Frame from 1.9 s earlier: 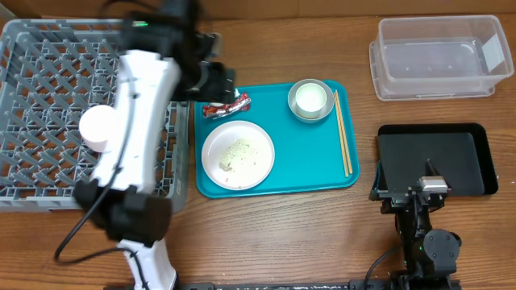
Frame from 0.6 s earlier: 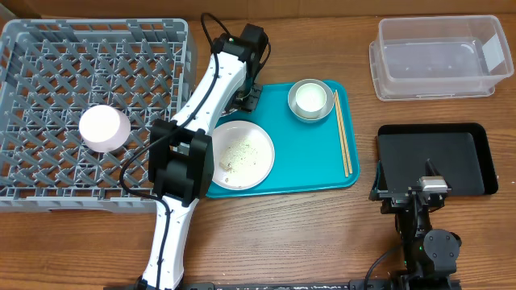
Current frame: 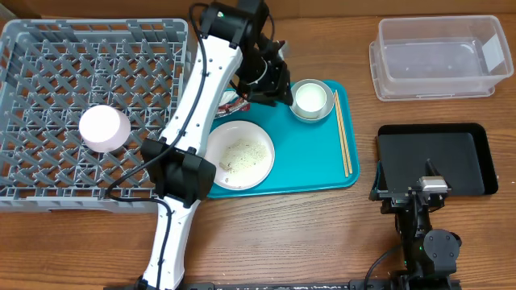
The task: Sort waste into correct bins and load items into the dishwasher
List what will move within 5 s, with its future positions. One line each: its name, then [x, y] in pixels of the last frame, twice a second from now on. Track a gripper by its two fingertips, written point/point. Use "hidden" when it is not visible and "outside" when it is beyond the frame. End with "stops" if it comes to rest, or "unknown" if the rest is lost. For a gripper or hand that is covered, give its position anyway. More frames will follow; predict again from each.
robot's left gripper: [281, 107]/[297, 105] [277, 151]/[316, 151] [256, 151]/[288, 150] [260, 159]/[277, 157] [266, 144]/[284, 141] [296, 83]/[320, 77] [317, 90]/[342, 96] [315, 96]/[337, 105] [312, 103]/[330, 110] [314, 103]/[327, 108] [311, 105]/[325, 111]

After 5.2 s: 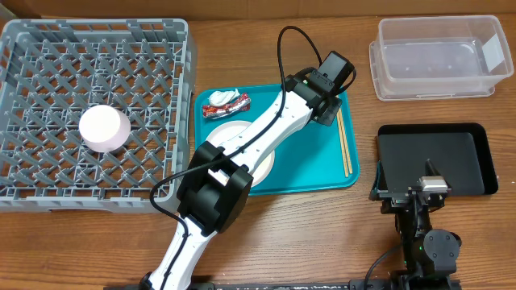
white cup: hidden hidden [185, 67] [166, 70] [129, 69] [125, 62] [130, 59] [140, 60] [139, 63] [130, 69] [127, 72]
robot's left gripper: [316, 106]/[320, 108] [328, 88]/[328, 89] [243, 49]/[243, 49] [161, 50]/[161, 50] [108, 55]/[108, 55] [118, 49]/[118, 48] [118, 46]/[118, 46] [134, 49]/[134, 49] [131, 59]/[131, 57] [113, 88]/[116, 73] [96, 52]/[96, 52]

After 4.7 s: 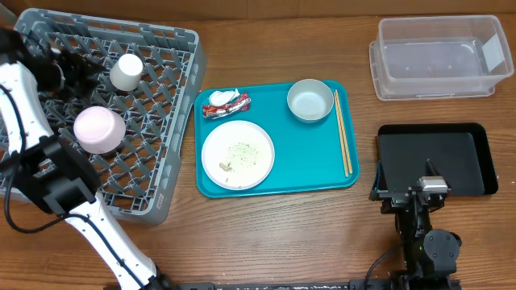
robot's left gripper: [99, 78]/[103, 66] [123, 52]/[123, 52] [121, 66]/[121, 66] [126, 61]/[126, 61] [133, 65]/[133, 65] [112, 74]/[112, 74] [101, 64]/[103, 64] [157, 69]/[178, 62] [174, 95]/[196, 94] [181, 107]/[190, 108] [184, 92]/[185, 92]

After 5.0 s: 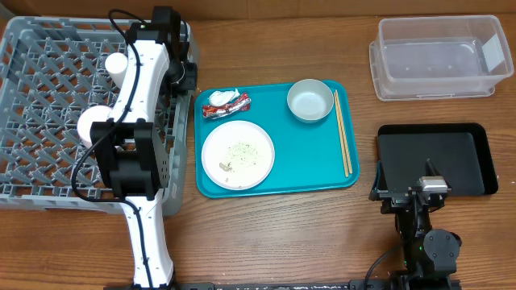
grey bowl: [310, 101] [310, 101] [310, 101] [310, 101] [310, 101] [310, 101] [310, 101] hidden [310, 89] [232, 69] [124, 60]
robot's left gripper: [184, 92]/[185, 92] [174, 94]/[191, 92] [160, 59]/[194, 51] [260, 54]/[277, 54] [312, 79]/[333, 92] [305, 103]/[321, 116] [310, 112]/[326, 125] [307, 114]/[322, 127] [321, 110]/[321, 110] [282, 52]/[283, 52] [113, 36]/[113, 36]

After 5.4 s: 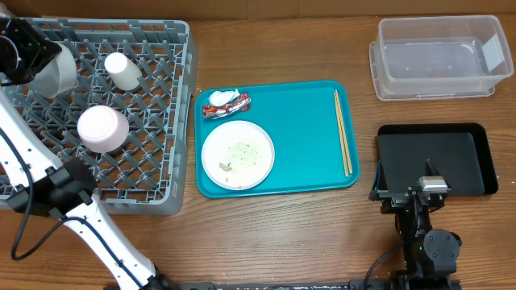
grey bowl: [53, 70] [67, 69] [75, 74] [76, 74] [73, 77] [68, 95] [65, 108] stops
robot's left gripper: [62, 48]/[62, 47] [71, 50]/[71, 50] [68, 64]/[68, 63] [67, 61]/[67, 61] [67, 69]/[67, 68] [35, 81]/[32, 73] [19, 78]/[20, 72] [84, 72]/[88, 67] [141, 67]/[186, 61] [142, 138]/[188, 127] [83, 167]/[113, 129]

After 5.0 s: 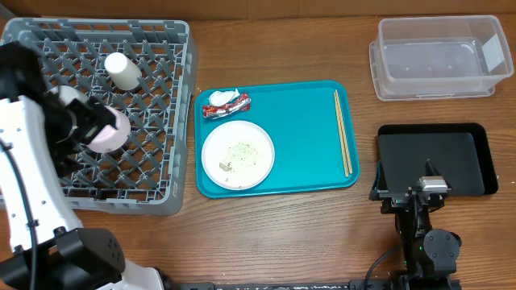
robot's left gripper: [83, 167]/[113, 129] [73, 173]/[100, 132] stops
robot's right gripper: [378, 164]/[424, 161] [352, 175]/[393, 156] [334, 285]/[342, 225] [366, 185]/[385, 157] [346, 92]/[380, 75] [237, 101]/[270, 79] [224, 112]/[248, 89] [226, 121]/[241, 99] [229, 120]/[240, 103] [235, 115]/[242, 104] [246, 116]/[246, 116]

